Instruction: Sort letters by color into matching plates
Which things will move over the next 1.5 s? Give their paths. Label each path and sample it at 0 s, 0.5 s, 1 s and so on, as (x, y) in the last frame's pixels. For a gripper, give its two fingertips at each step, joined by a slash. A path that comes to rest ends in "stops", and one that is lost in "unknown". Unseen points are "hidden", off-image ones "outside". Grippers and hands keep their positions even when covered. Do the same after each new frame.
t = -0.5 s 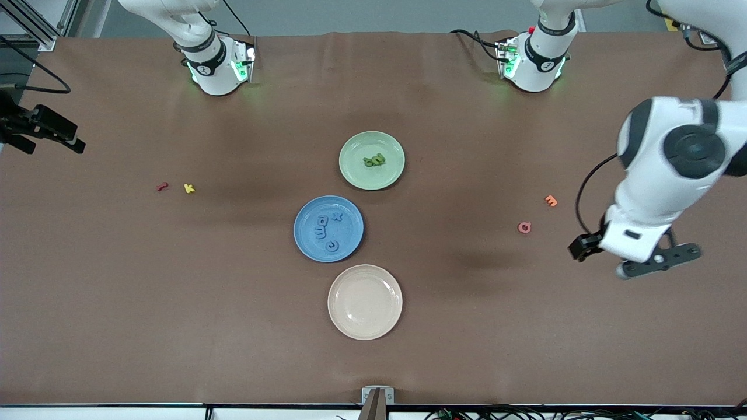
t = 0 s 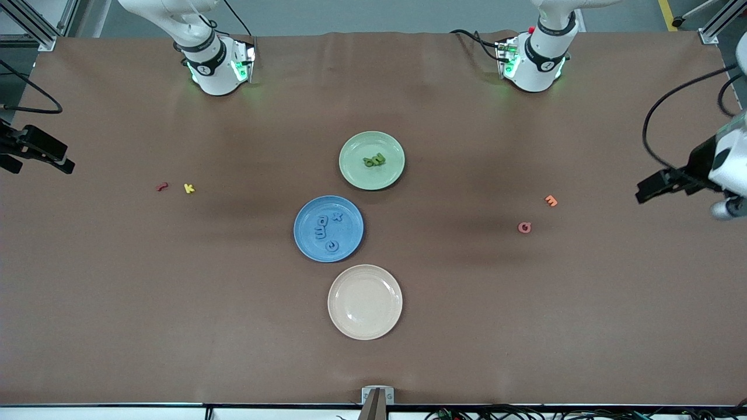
robot's left gripper: (639, 202)/(683, 193) (650, 150)/(697, 143) (636, 135)/(686, 130) (632, 131)/(682, 127)

